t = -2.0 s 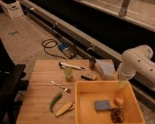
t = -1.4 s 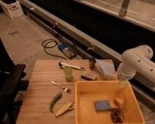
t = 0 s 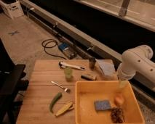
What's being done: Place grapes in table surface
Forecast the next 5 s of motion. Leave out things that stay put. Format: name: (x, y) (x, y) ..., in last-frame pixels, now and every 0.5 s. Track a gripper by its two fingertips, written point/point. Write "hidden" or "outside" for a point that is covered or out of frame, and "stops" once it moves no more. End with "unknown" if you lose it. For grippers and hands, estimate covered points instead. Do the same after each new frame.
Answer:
bunch of dark red grapes: (117, 116) (117, 116) (117, 116) (117, 116) (117, 116) (117, 116) (117, 116) (116, 115) (116, 115) (116, 106) (114, 95)
robot's right gripper: (120, 89)/(117, 74) (119, 92)/(114, 77) (120, 107)/(114, 92) (120, 110)/(113, 94) (116, 113)/(109, 98) (117, 117)/(110, 102) (120, 119)/(113, 104) (119, 119)/(114, 107) (117, 114)/(116, 112) (118, 107)/(117, 106) (119, 93)/(118, 91)

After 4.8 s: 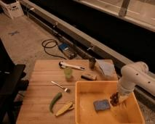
bunch of dark red grapes: (116, 99) (111, 89) (106, 79) (103, 72) (98, 72) (88, 72) (71, 75) (66, 77) (62, 78) (49, 81) (40, 88)
robot's right gripper: (118, 99)/(118, 97) (118, 81)/(118, 80) (109, 71)/(109, 70) (105, 71)/(105, 70) (105, 70)/(105, 69) (90, 69)/(90, 68) (75, 71)/(74, 70) (66, 74)/(66, 73) (65, 74)/(64, 73) (50, 77)/(49, 76) (39, 85)/(38, 84)

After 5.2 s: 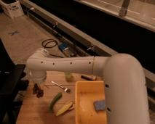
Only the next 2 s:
bunch of dark red grapes: (38, 91) (40, 91) (41, 91) (39, 93) (38, 95)
robot's right gripper: (38, 88)/(37, 88) (44, 90)/(39, 87) (43, 90)/(39, 87) (40, 93)/(34, 90) (43, 96)/(32, 90)

